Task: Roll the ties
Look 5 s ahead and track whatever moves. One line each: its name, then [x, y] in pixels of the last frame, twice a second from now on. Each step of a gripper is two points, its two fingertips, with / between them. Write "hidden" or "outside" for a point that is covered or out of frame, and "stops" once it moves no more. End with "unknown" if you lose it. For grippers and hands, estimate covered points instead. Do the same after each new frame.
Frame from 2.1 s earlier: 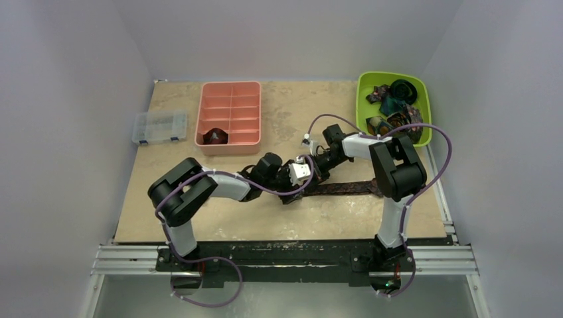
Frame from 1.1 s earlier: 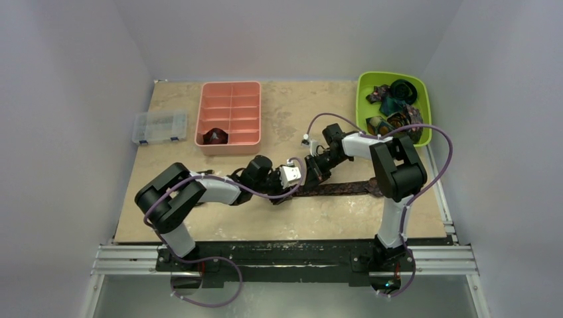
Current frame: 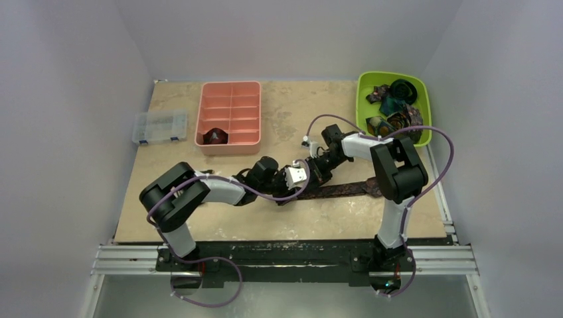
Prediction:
robot's left gripper: [293, 187]/[296, 198] [286, 189]/[291, 203] [293, 184]/[297, 194] [291, 187]/[294, 197] [289, 187]/[293, 197] [280, 189]/[284, 200] [295, 183]/[298, 190] [295, 188]/[297, 195] stops
robot's right gripper: [307, 191]/[307, 191] [306, 192]/[306, 192] [301, 186]/[301, 186] [301, 186]/[301, 186] [300, 189]/[300, 189] [300, 190]/[300, 190] [300, 190]/[300, 190] [300, 190]/[300, 190] [306, 186]/[309, 186] [298, 183]/[301, 184] [300, 185]/[300, 185]

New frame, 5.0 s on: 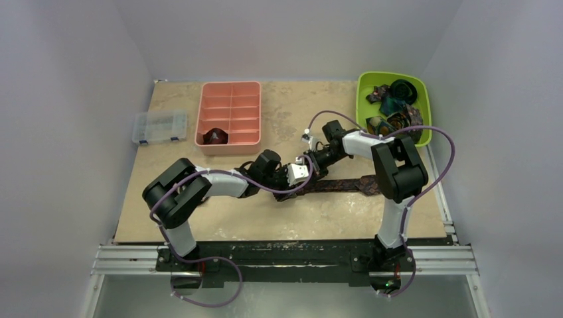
robot's left gripper: [293, 186]/[295, 196] [293, 183]/[298, 198] [298, 181]/[302, 194] [300, 186]/[301, 190] [295, 186]/[298, 198] [292, 184]/[296, 194] [305, 180]/[307, 187] [304, 185]/[306, 191] [303, 185]/[304, 191] [303, 184]/[304, 191] [297, 179]/[301, 194]
robot's right gripper: [301, 185]/[301, 185] [304, 185]/[304, 185] [303, 184]/[303, 184] [303, 181]/[303, 181] [306, 185]/[306, 185] [306, 185]/[306, 185] [305, 185]/[305, 185] [305, 185]/[305, 185] [310, 178]/[314, 178] [304, 184]/[306, 184] [308, 187]/[308, 187]

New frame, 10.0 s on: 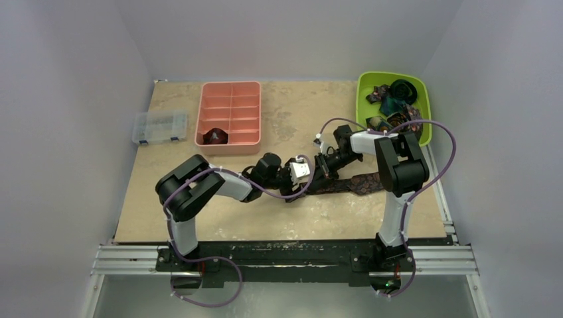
robot's left gripper: [301, 179]/[305, 195] [310, 186]/[311, 192] [304, 186]/[306, 192] [304, 182]/[307, 194] [298, 183]/[303, 195] [306, 186]/[308, 193] [312, 186]/[314, 192] stops
robot's right gripper: [312, 189]/[312, 189] [312, 188]/[313, 189] [307, 184]/[311, 184] [309, 186]/[309, 186] [310, 189]/[310, 189] [310, 189]/[310, 189] [311, 188]/[311, 188] [311, 186]/[313, 187] [313, 175]/[319, 177] [341, 177]/[346, 177] [365, 184]/[369, 184]

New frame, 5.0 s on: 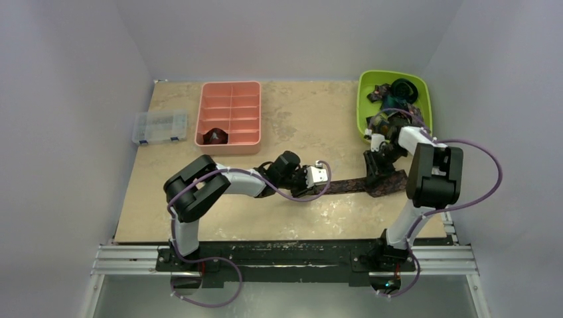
dark patterned tie: [352, 185] [357, 184] [355, 184] [352, 184] [351, 184] [350, 184] [349, 183] [349, 182] [344, 181] [341, 181] [338, 180]
robot's left gripper: [310, 187]/[311, 193] [308, 186]/[309, 192] [308, 186]/[309, 192] [307, 185]/[308, 191] [307, 185]/[308, 191] [306, 182]/[308, 192] [304, 183]/[307, 196] [312, 184]/[315, 193] [301, 182]/[303, 188] [297, 183]/[298, 189] [294, 182]/[296, 190]
robot's right gripper: [367, 184]/[372, 184] [384, 171]/[392, 170] [323, 179]/[330, 181] [305, 183]/[311, 185] [307, 184]/[309, 185] [309, 185]/[309, 185] [314, 185]/[314, 185] [315, 185]/[315, 185] [305, 180]/[308, 180] [299, 180]/[303, 181] [299, 183]/[299, 183]

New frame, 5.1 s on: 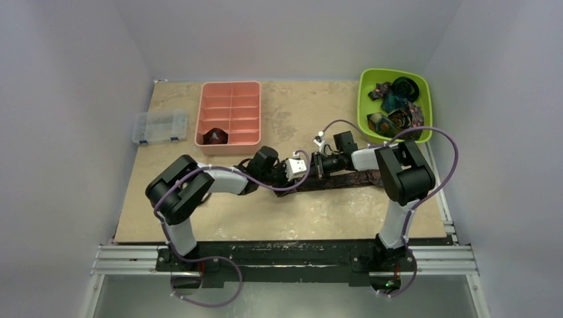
robot's right gripper: [301, 184]/[301, 184] [305, 185]/[305, 185] [304, 184]/[306, 185] [310, 189]/[310, 190] [308, 189]/[309, 190] [320, 170]/[323, 169] [336, 178]/[339, 177] [327, 170]/[332, 170] [299, 181]/[305, 182] [293, 181]/[293, 181] [299, 182]/[299, 182]

